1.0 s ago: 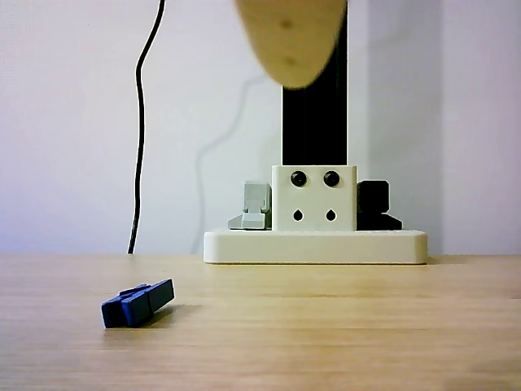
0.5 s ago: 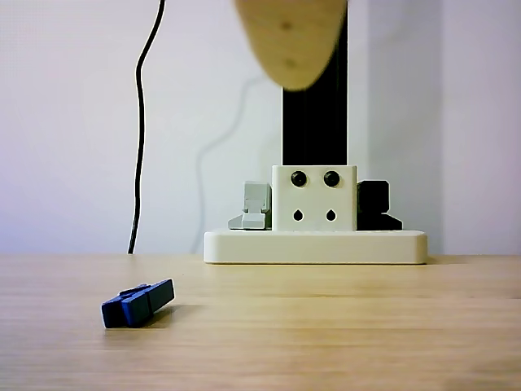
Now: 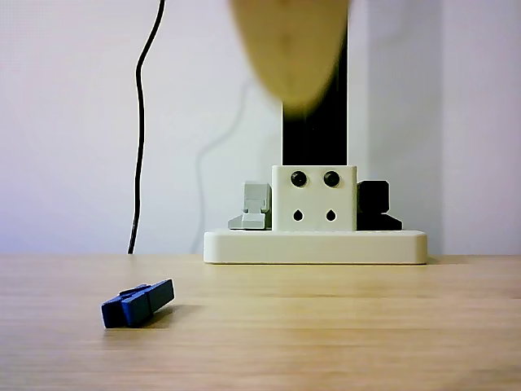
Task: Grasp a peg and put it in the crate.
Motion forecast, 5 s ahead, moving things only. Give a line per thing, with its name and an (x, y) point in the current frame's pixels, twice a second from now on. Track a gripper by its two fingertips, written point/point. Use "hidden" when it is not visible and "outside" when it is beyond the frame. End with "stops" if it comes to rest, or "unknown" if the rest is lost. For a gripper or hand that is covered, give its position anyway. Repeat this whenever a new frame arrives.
blue clothes peg: (138, 304) (138, 304) (229, 302) (288, 301) (285, 300) (277, 300) (268, 300) (279, 185) (291, 70) hidden hidden
white robot gripper: (293, 107)/(296, 115) (300, 130)/(328, 162) (305, 195)/(337, 205) (267, 215)/(329, 222) (219, 253)/(327, 261) (231, 279)/(325, 288) (243, 305)/(324, 314) outside outside outside outside

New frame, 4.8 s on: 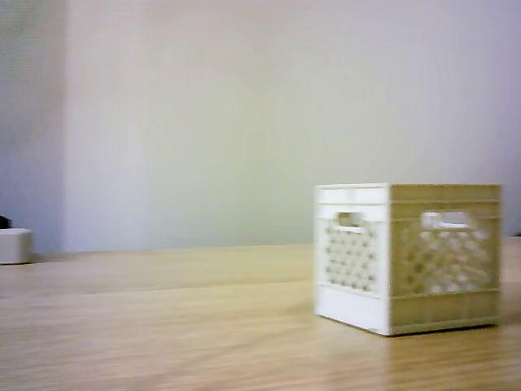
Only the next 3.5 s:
blue clothes peg: hidden hidden (306, 151) (328, 224) (341, 224) hidden hidden hidden
white robot gripper: outside outside (267, 119)/(323, 129) (261, 117)/(325, 128) (299, 64)/(326, 70) (299, 59)/(317, 65) (299, 54)/(308, 61) (300, 51)/(301, 57)

